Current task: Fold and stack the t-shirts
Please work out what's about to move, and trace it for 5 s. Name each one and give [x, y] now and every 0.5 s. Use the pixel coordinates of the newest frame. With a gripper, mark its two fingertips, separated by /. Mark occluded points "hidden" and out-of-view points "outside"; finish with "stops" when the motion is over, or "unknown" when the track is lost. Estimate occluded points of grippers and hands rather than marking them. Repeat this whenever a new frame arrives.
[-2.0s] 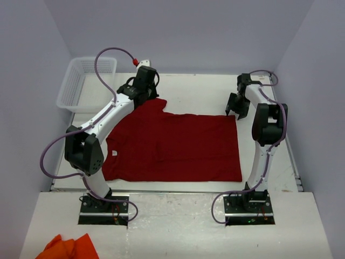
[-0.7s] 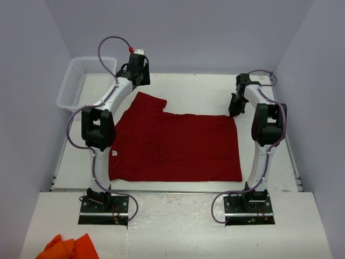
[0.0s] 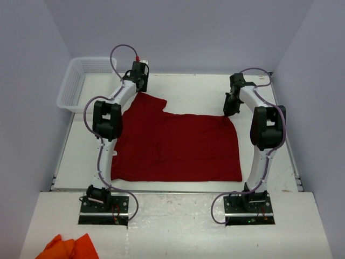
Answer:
dark red t-shirt: [171, 144] [171, 144] [171, 144] [171, 144] [171, 143] [171, 142] [171, 143] [171, 144] [171, 147] [171, 150] [171, 153]
robot's left gripper: [136, 88]/[143, 89] [135, 91]/[141, 92] [138, 92]/[142, 92] [142, 93]/[142, 93] [139, 88]/[139, 88] [136, 84]/[136, 84] [126, 94]/[126, 94] [120, 100]/[120, 100] [118, 107]/[118, 107] [112, 116]/[112, 116] [110, 123]/[110, 123]
robot's right gripper: [226, 116]/[226, 116] [226, 116]/[226, 116] [226, 116]/[226, 116] [227, 116]/[227, 116] [229, 114]/[229, 114] [234, 112]/[234, 112] [237, 117]/[237, 117] [237, 120]/[237, 120] [238, 123]/[238, 123] [235, 134]/[235, 134] [237, 139]/[237, 139]

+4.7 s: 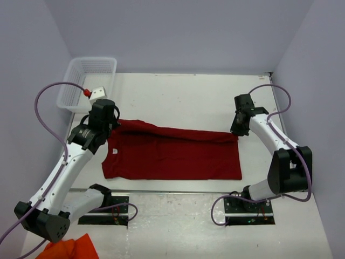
robot's left gripper: [111, 119]/[111, 119] [109, 125]/[109, 125] [104, 132]/[109, 130] [121, 126]/[127, 125] [137, 132]/[144, 131] [139, 136]/[145, 136] [139, 134]/[144, 134] [140, 135]/[143, 135] [142, 139]/[142, 139] [143, 140]/[143, 140] [144, 163]/[144, 163]
robot's right gripper: [236, 134]/[236, 134] [238, 139]/[238, 139] [231, 139]/[240, 143] [220, 121]/[229, 124] [196, 127]/[202, 127] [200, 118]/[207, 118] [207, 119]/[215, 120] [212, 119]/[220, 120] stops

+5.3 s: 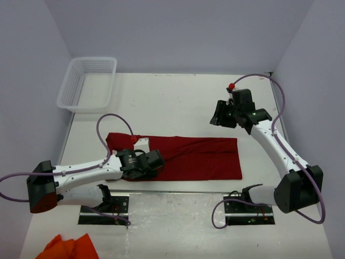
robot's left gripper: [141, 174]/[153, 173] [152, 148]/[157, 147] [147, 130]/[147, 130] [150, 132]/[150, 132] [152, 132]/[152, 132] [152, 132]/[152, 132] [152, 134]/[152, 134] [152, 136]/[152, 136] [150, 137]/[150, 137] stops
robot's right gripper: [211, 122]/[219, 123] [212, 125]/[220, 126] [222, 139]/[230, 141] [230, 144]/[238, 147] [229, 141]/[236, 143] [231, 142]/[233, 143] [235, 139]/[235, 139] [212, 164]/[219, 166] [212, 145]/[222, 148] [206, 139]/[206, 139] [205, 161]/[205, 161]

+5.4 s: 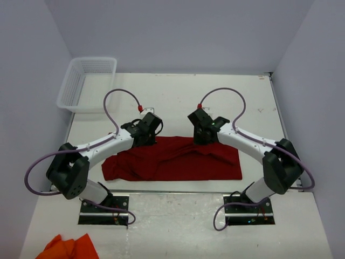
dark red t-shirt: [171, 158] [171, 158] [173, 161] [173, 162] [174, 161] [179, 153] [180, 148] [180, 146] [180, 146] [178, 143] [170, 136]
robot's left gripper: [150, 141]/[150, 141] [149, 142]/[149, 142] [148, 143]/[148, 143] [140, 147]/[140, 147] [140, 150]/[140, 150] [153, 129]/[153, 129] [152, 114]/[153, 114] [147, 104]/[148, 104] [152, 115]/[152, 115] [156, 108]/[156, 108] [161, 96]/[161, 96]
robot's right gripper: [198, 142]/[198, 142] [193, 150]/[193, 150] [199, 163]/[199, 163] [196, 150]/[196, 150] [195, 162]/[195, 162] [192, 165]/[192, 165] [177, 151]/[177, 151] [185, 127]/[185, 127] [204, 145]/[204, 145] [200, 156]/[200, 156] [181, 158]/[181, 158]

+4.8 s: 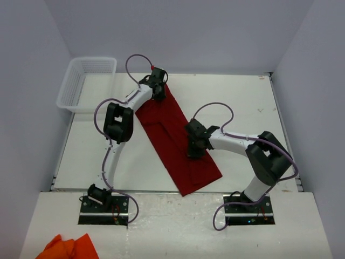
dark red t-shirt: [175, 138] [165, 134] [165, 134] [165, 134] [165, 134] [165, 134] [165, 134] [165, 134] [165, 133] [164, 131] [163, 131]
robot's left gripper: [161, 99]/[161, 99] [154, 92]/[154, 92] [148, 71]/[155, 71] [147, 92]/[147, 92] [139, 95]/[139, 95] [127, 100]/[127, 100] [139, 90]/[139, 90] [152, 101]/[152, 101] [154, 103]/[154, 103] [155, 101]/[155, 101] [156, 100]/[156, 100]
robot's right gripper: [189, 158]/[189, 158] [174, 152]/[175, 152] [182, 156]/[191, 153] [183, 158]/[190, 156] [185, 160]/[191, 158] [188, 164]/[195, 163] [183, 169]/[191, 166] [174, 181]/[182, 177] [178, 182]/[180, 181] [179, 184]/[179, 184] [178, 188]/[180, 187]

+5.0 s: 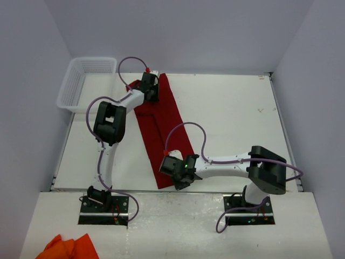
robot's left gripper: [156, 100]/[156, 100] [154, 102]/[154, 102] [156, 89]/[156, 89] [159, 106]/[159, 106] [167, 98]/[167, 98] [176, 95]/[176, 95] [177, 97]/[177, 97] [161, 72]/[169, 74] [131, 137]/[142, 136] [134, 154]/[144, 152] [135, 154]/[144, 152]
robot's right gripper: [178, 188]/[180, 187] [179, 186]/[188, 182] [186, 163]/[186, 163] [185, 165]/[185, 165] [184, 167]/[184, 167] [177, 167]/[177, 167] [175, 168]/[176, 168] [174, 156]/[185, 152] [189, 170]/[200, 169] [186, 175]/[194, 176] [180, 177]/[187, 179]

